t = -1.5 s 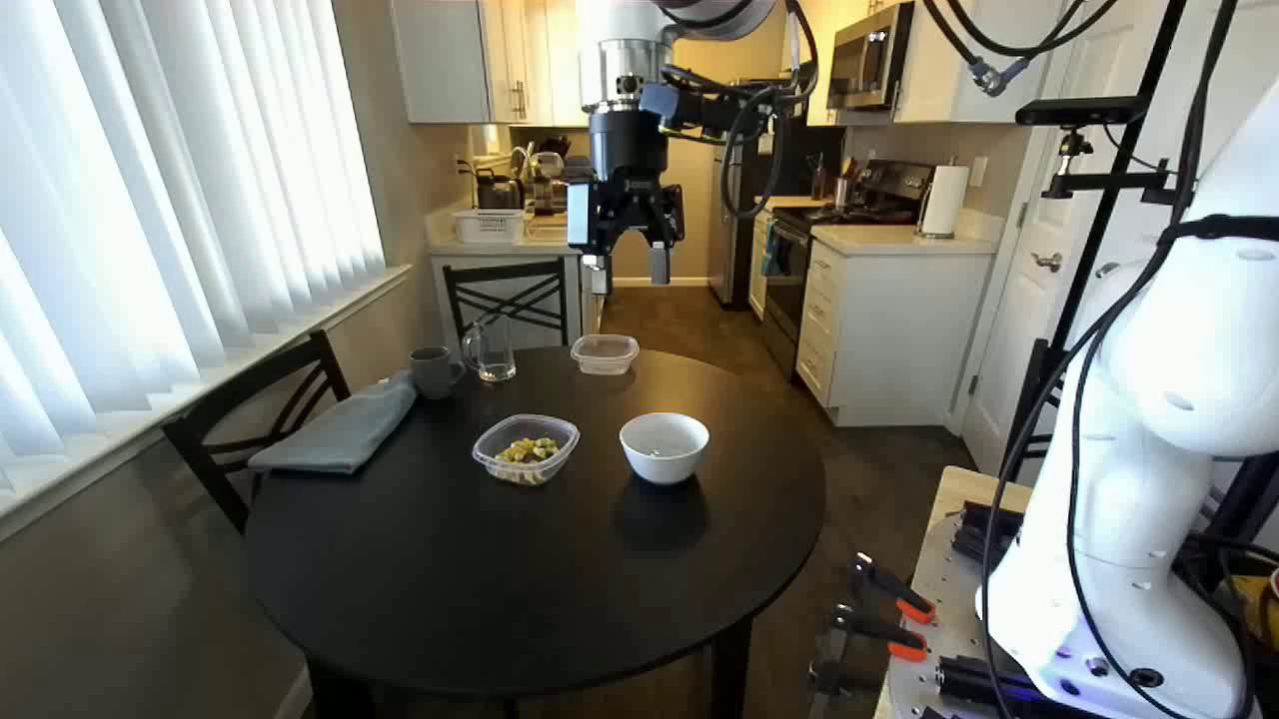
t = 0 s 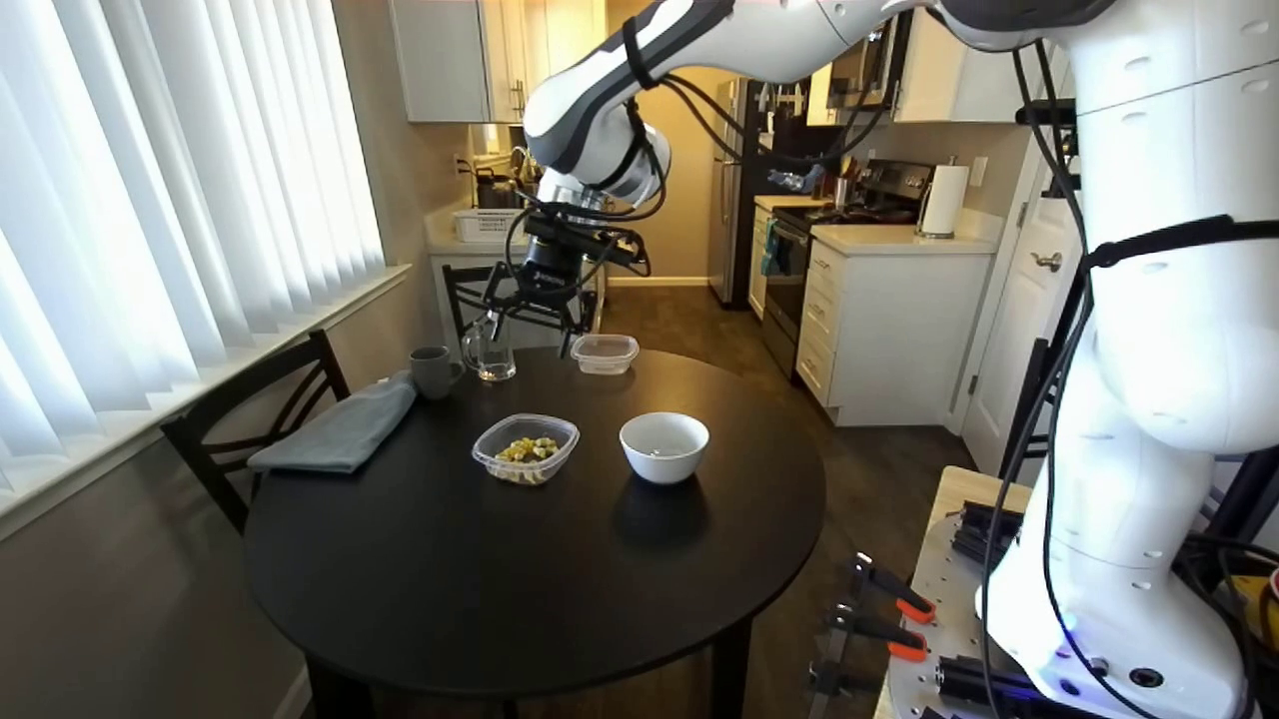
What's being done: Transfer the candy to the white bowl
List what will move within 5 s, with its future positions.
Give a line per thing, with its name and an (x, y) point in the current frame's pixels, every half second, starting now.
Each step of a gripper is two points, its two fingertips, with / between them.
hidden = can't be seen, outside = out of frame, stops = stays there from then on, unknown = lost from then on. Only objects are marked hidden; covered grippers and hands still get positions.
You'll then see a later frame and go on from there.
gripper: (559, 357)/(499, 342) (530, 355)/(475, 334) (550, 379)/(502, 359) (549, 379)/(501, 360) (559, 397)/(520, 378) (579, 429)/(544, 414) (578, 443)/(546, 429) (592, 450)/(561, 439) (585, 449)/(568, 442) (573, 446)/(569, 445) (559, 415)/(555, 413)

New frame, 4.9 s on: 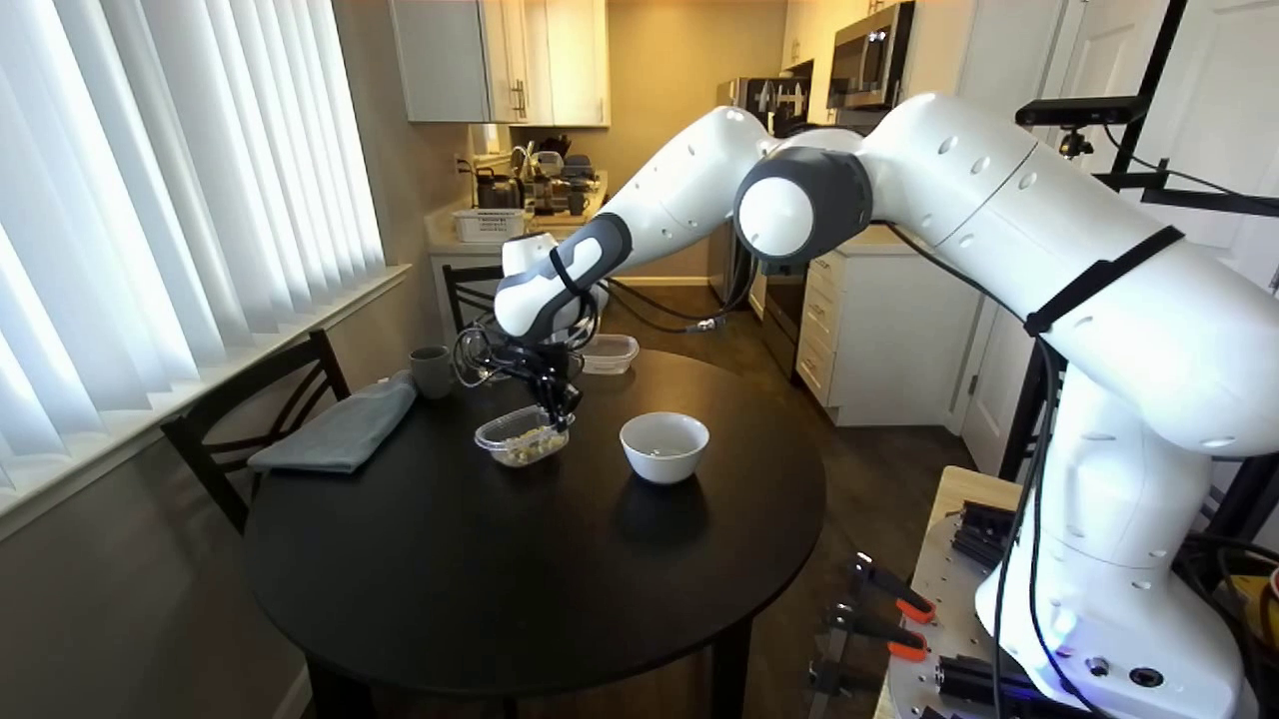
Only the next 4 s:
clear plastic candy container: (524, 435) (522, 411) (538, 408) (567, 398) (591, 384) (621, 368) (651, 363) (674, 354) (682, 350)
pile of gold-wrapped candy: (526, 445) (523, 423) (540, 418) (569, 407) (590, 393) (621, 375) (648, 372) (670, 370) (673, 404)
gripper: (563, 430)/(559, 428) (558, 385)/(553, 384) (569, 374)/(566, 374) (591, 357)/(588, 358) (611, 344)/(608, 345) (637, 325)/(634, 326) (658, 315)/(656, 317) (673, 305)/(671, 308) (673, 302)/(672, 305)

